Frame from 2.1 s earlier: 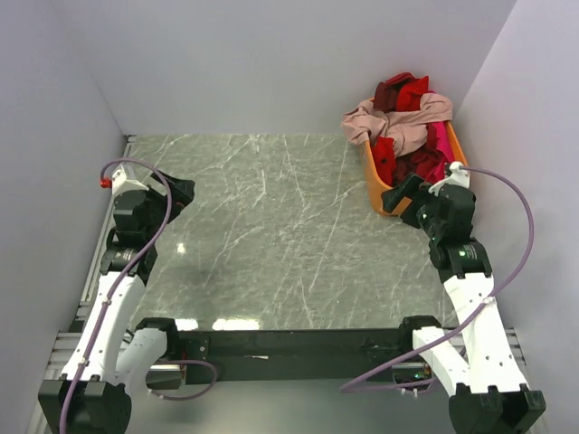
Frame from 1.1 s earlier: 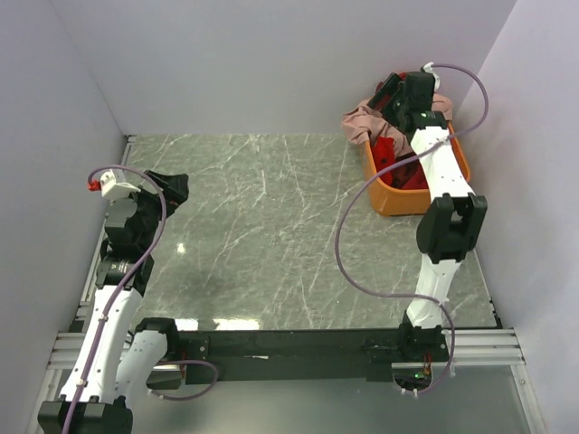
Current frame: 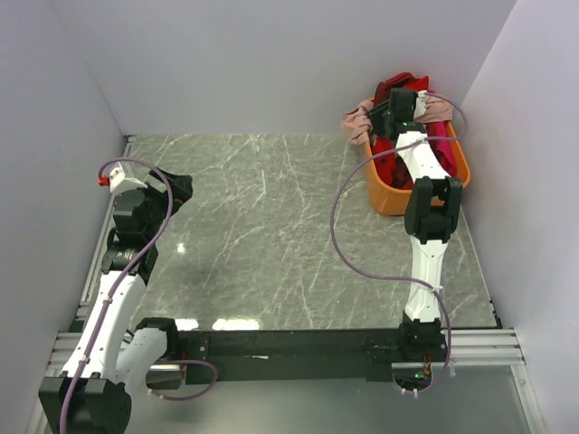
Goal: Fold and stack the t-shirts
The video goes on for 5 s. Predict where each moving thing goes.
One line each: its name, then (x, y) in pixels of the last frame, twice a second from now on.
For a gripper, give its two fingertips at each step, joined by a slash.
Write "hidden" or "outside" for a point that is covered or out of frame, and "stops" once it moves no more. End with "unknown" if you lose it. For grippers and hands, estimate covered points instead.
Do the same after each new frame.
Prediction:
dusty pink printed t-shirt: (394, 123) (394, 121) (394, 118) (385, 88) (296, 133) (254, 229) (271, 254) (270, 254) (269, 254) (267, 253) (268, 248)
robot's left gripper: (167, 194)/(189, 177) (170, 194)/(191, 177) (172, 192)/(193, 175) (174, 191)/(195, 175) (170, 194)/(191, 177) (163, 213)/(182, 190) (189, 243)/(208, 223) (200, 265)/(217, 249) (208, 252)/(208, 252) (202, 231)/(202, 231) (197, 221)/(197, 221)
robot's right gripper: (367, 113)/(371, 122) (374, 113)/(374, 113) (386, 84)/(386, 84) (387, 14)/(387, 14) (278, 38)/(278, 38) (307, 164)/(313, 166) (332, 197)/(354, 206) (339, 224)/(361, 231) (340, 237)/(361, 244) (343, 245)/(360, 249) (351, 241)/(351, 241)

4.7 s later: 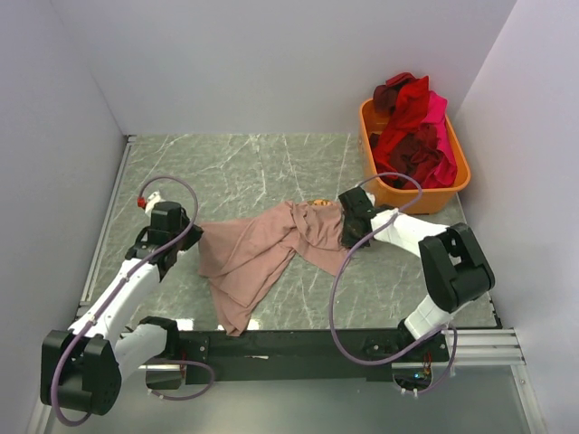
dusty pink printed t-shirt: (267, 252) (270, 241) (271, 189) (262, 187) (240, 113) (246, 164) (263, 218) (263, 221) (262, 223) (258, 229) (263, 243)
robot's left gripper: (200, 229)/(200, 229) (184, 193)/(184, 193) (105, 143)/(105, 143) (97, 87)/(97, 87) (95, 35)/(95, 35) (102, 146)/(102, 146) (118, 235)/(134, 204) (191, 188)/(213, 169) (209, 204)/(232, 190) (216, 241)/(239, 225) (243, 269)/(270, 257)
robot's right gripper: (347, 246)/(349, 246) (360, 198)/(360, 198) (423, 127)/(423, 127) (422, 75)/(422, 75) (363, 30)/(363, 30) (376, 120)/(376, 120) (355, 217)/(381, 222) (322, 229)/(347, 234) (322, 241)/(346, 246) (301, 208)/(324, 209) (275, 189)/(297, 188)

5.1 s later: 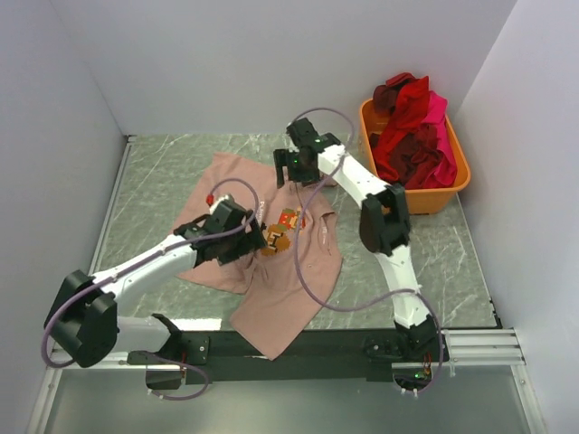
dusty pink printed t-shirt: (264, 246) (257, 244) (255, 242) (264, 208) (265, 199) (265, 199) (265, 199) (265, 199) (265, 200) (265, 200) (266, 190)
robot's left gripper: (238, 256)/(265, 244) (207, 228)/(231, 211) (208, 239)/(232, 223) (215, 221)/(238, 206) (189, 216)/(212, 197) (165, 259)/(179, 238) (172, 257)/(179, 246) (178, 247)/(178, 247) (177, 248)/(177, 248) (177, 246)/(177, 246) (163, 204)/(163, 204)
robot's right gripper: (279, 187)/(302, 185) (299, 268)/(324, 264) (303, 262)/(328, 261) (315, 200)/(338, 202) (320, 192)/(345, 193) (332, 235)/(358, 238) (331, 235)/(356, 239) (341, 253)/(366, 258) (336, 262)/(358, 265) (341, 257)/(341, 257) (361, 200)/(361, 200)

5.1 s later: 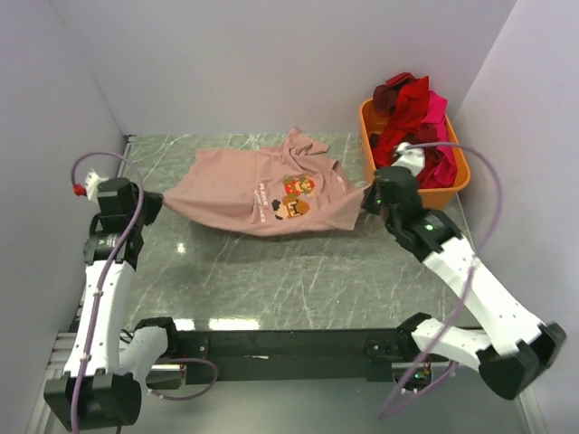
dusty pink printed t-shirt: (266, 188) (269, 184) (292, 211) (281, 242) (265, 246) (259, 234) (258, 236) (256, 248) stops
robot's left gripper: (159, 194)/(159, 194) (98, 124)/(98, 124) (19, 125)/(19, 125) (55, 93)/(55, 93) (155, 155)/(155, 155) (163, 162)/(163, 162) (149, 162)/(149, 162) (146, 186)/(146, 186) (145, 203)/(145, 203) (135, 229)/(153, 204) (159, 213)/(176, 191)
robot's right gripper: (367, 191)/(367, 191) (438, 127)/(438, 127) (549, 112)/(549, 112) (499, 70)/(499, 70) (346, 129)/(346, 129) (321, 145)/(321, 145) (328, 158)/(328, 158) (339, 182)/(339, 182) (345, 224)/(345, 224) (337, 232)/(360, 237) (308, 198)/(330, 201)

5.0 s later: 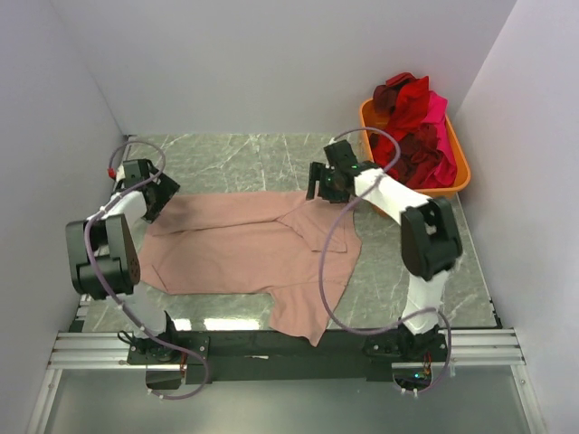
dusty pink printed t-shirt: (256, 249) (257, 246) (257, 235) (257, 234) (257, 233) (257, 233) (257, 233) (257, 233) (257, 233) (257, 232) (253, 226)
robot's left gripper: (159, 213)/(176, 191) (162, 211)/(179, 190) (161, 201)/(178, 180) (140, 228)/(155, 200) (143, 285)/(152, 254) (153, 282)/(162, 262) (155, 271)/(157, 267) (157, 268)/(157, 268) (156, 265)/(156, 265) (156, 265)/(156, 265) (155, 254)/(155, 254)
robot's right gripper: (308, 198)/(330, 201) (313, 198)/(334, 201) (312, 183)/(332, 185) (320, 177)/(343, 180) (325, 213)/(348, 217) (328, 222)/(351, 226) (328, 235)/(350, 238) (307, 282)/(325, 274) (301, 317)/(316, 305) (314, 304)/(314, 304) (321, 256)/(321, 256)

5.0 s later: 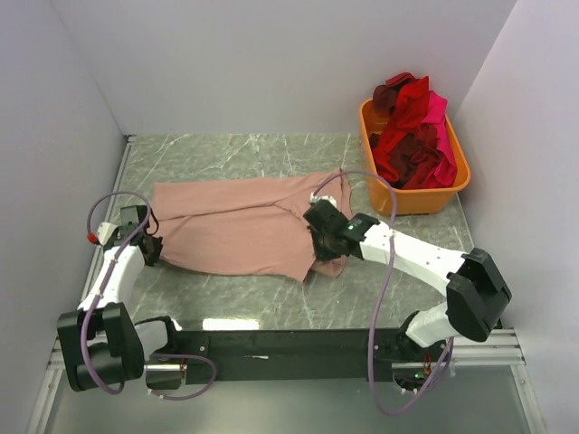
dusty pink printed t-shirt: (253, 226) (252, 217) (249, 213) (249, 211) (249, 211) (249, 211) (249, 211) (249, 210) (248, 210) (251, 215) (256, 241)
robot's left gripper: (155, 254)/(155, 254) (155, 239)/(155, 239) (155, 229)/(155, 229) (151, 228)/(162, 202) (147, 215)/(161, 189) (152, 229)/(166, 202) (152, 229)/(167, 203) (155, 221)/(170, 195) (175, 207)/(192, 186) (212, 253)/(233, 234) (237, 286)/(262, 270)
robot's right gripper: (321, 256)/(321, 256) (320, 221)/(320, 221) (319, 198)/(319, 198) (314, 183)/(316, 183) (308, 197)/(328, 198) (284, 209)/(302, 211) (270, 183)/(287, 186) (268, 174)/(286, 177) (299, 227)/(319, 230) (290, 195)/(308, 197) (281, 179)/(299, 178)

